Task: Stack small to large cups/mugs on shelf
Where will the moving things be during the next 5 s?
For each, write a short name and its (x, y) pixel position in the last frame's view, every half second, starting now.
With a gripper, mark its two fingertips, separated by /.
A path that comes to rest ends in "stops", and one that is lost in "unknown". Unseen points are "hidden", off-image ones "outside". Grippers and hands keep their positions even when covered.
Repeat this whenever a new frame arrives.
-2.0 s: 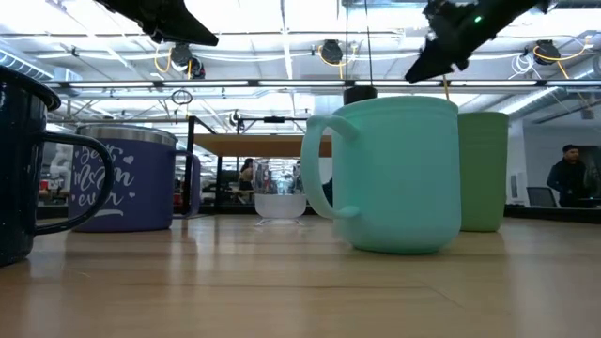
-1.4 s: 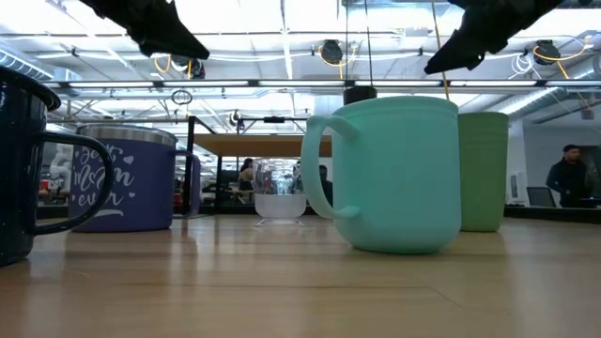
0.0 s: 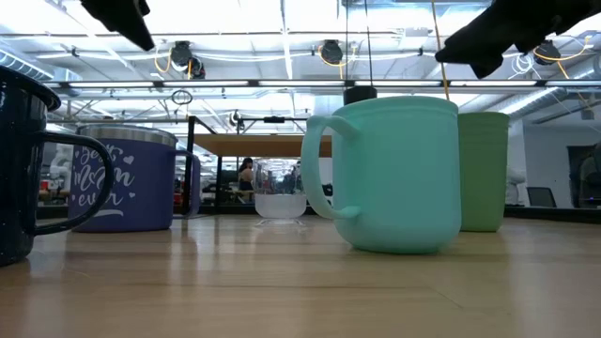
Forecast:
robot's left gripper: (151, 50)/(149, 48) (146, 49)/(145, 47) (157, 48)/(155, 47) (205, 50)/(204, 49) (224, 69)/(214, 63) (217, 87)/(202, 79) (213, 123)/(197, 119) (212, 151)/(194, 150) (205, 159)/(187, 158) (195, 168)/(183, 169) (202, 169)/(196, 169)
robot's right gripper: (442, 50)/(435, 62) (440, 52)/(433, 63) (435, 37)/(428, 50) (432, 27)/(425, 41) (433, 31)/(425, 42) (422, 40)/(417, 47) (420, 38)/(416, 44) stops

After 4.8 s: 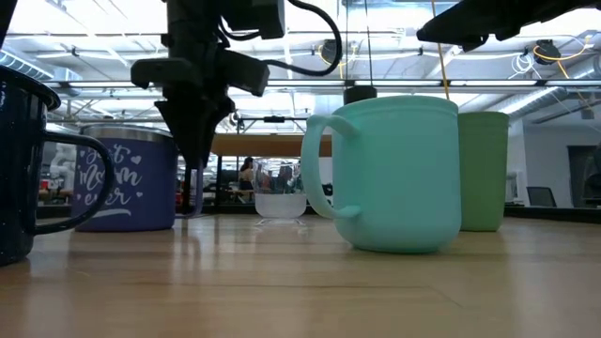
purple mug with white lettering: (129, 177) (131, 178) (132, 178) (132, 178) (132, 178) (130, 175) (126, 168) (146, 128) (181, 81) (215, 43) (235, 39)
robot's left gripper: (202, 169)/(195, 169) (204, 169)/(198, 170) (208, 160)/(205, 160) (206, 155)/(202, 154) (202, 159)/(198, 157) (194, 174)/(190, 174) (189, 170)/(186, 170) (199, 113)/(196, 111) (233, 31)/(228, 25) (261, 19)/(256, 15) (268, 11)/(257, 11)
robot's right gripper: (421, 35)/(416, 42) (421, 35)/(416, 42) (421, 35)/(416, 42) (421, 36)/(416, 42) (422, 37)/(417, 43) (423, 35)/(417, 42) (423, 35)/(417, 42) (392, 30)/(389, 38) (379, 18)/(378, 29) outside/(331, 4) outside/(303, 15)

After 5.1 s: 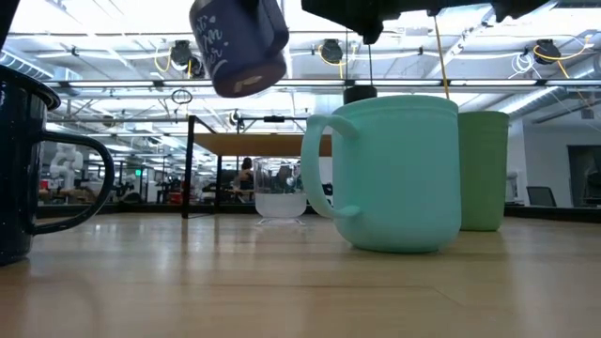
purple mug with white lettering: (239, 38) (260, 32) (270, 30) (277, 28) (279, 21) (279, 17) (281, 18) (281, 13) (276, 6) (288, 2) (302, 3)
robot's left gripper: (268, 8)/(256, 8) outside outside outside outside outside outside outside outside outside outside
robot's right gripper: outside/(301, 14) outside/(292, 22) (294, 10)/(293, 15) (294, 13)/(294, 13) (293, 2)/(293, 3) outside outside outside outside outside outside

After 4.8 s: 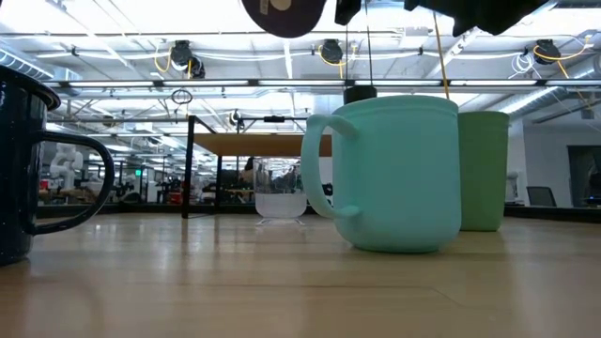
purple mug with white lettering: (292, 1) (318, 6) (343, 12) (367, 16) (383, 18) (394, 36) (395, 41) (387, 37) (383, 35) (380, 36) (374, 41)
robot's left gripper: outside outside outside outside (320, 15)/(330, 18) (326, 7)/(337, 3) (339, 16)/(359, 9) (358, 20)/(377, 14) (364, 26)/(376, 22) stops
robot's right gripper: outside outside outside (339, 30)/(339, 31) (352, 43)/(352, 42) (363, 60)/(364, 60) (363, 62)/(364, 62) (359, 62)/(360, 62) (354, 63)/(355, 62) (352, 68)/(353, 67) (350, 66)/(352, 65)

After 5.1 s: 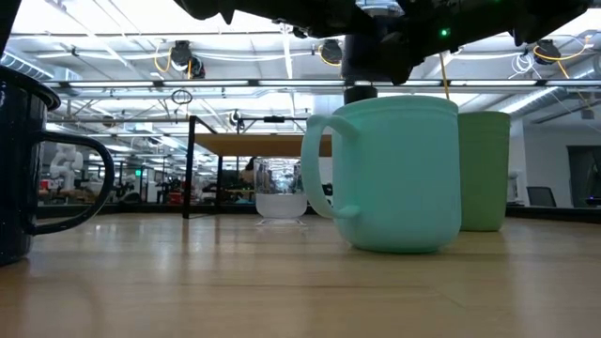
purple mug with white lettering: (372, 43) (349, 63) (337, 34) (319, 8) (314, 15) (313, 29) (312, 42) (310, 70) (303, 92) (297, 106) (301, 111)
robot's left gripper: (368, 24)/(374, 23) (367, 28)/(373, 27) (362, 15)/(364, 14) outside outside outside (324, 16)/(324, 16) (319, 49)/(319, 49) (330, 72)/(330, 72) (323, 79)/(323, 79) (328, 88)/(329, 87)
robot's right gripper: (349, 67)/(351, 65) (349, 66)/(355, 60) (359, 63)/(364, 58) (388, 57)/(390, 54) (417, 36)/(415, 37) (437, 25)/(432, 27) (444, 33)/(439, 36) stops

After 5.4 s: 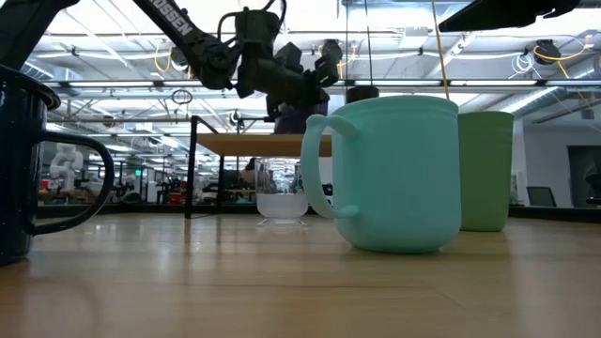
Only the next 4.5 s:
robot's left gripper: (328, 95)/(329, 94) (332, 96)/(333, 95) (334, 101)/(335, 100) (333, 105)/(337, 103) (333, 111)/(342, 106) (328, 108)/(338, 103) (316, 101)/(325, 96) (307, 87)/(315, 79) (282, 82)/(289, 78) (278, 102)/(285, 100)
robot's right gripper: (443, 32)/(438, 34) (443, 30)/(438, 32) (442, 29)/(437, 31) (442, 29)/(437, 31) (442, 29)/(437, 31) (443, 31)/(438, 32) (443, 31)/(438, 33) (436, 28)/(433, 34) (384, 43)/(388, 48) (340, 79)/(342, 80)

